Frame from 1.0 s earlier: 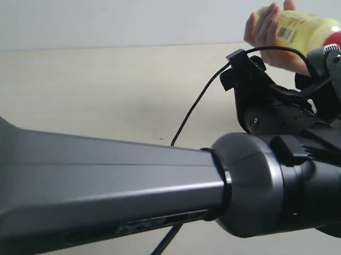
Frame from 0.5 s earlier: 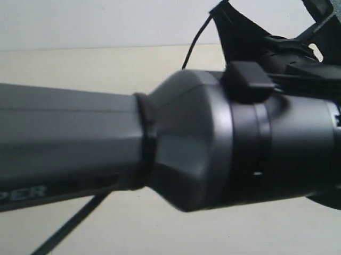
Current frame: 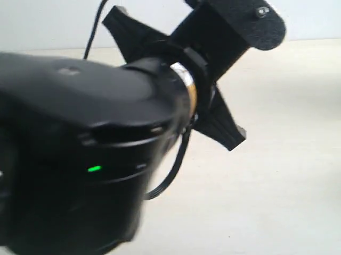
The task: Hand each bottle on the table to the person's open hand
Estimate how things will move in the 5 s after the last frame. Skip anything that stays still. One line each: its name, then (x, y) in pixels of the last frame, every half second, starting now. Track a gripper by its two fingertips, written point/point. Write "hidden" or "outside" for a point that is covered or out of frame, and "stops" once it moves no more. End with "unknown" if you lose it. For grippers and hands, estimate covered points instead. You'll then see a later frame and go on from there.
robot's left gripper: (190, 65)/(191, 66) (200, 113)/(200, 114) (185, 105)/(186, 105) (101, 72)/(101, 72) (45, 71)/(46, 71) outside outside outside outside outside outside

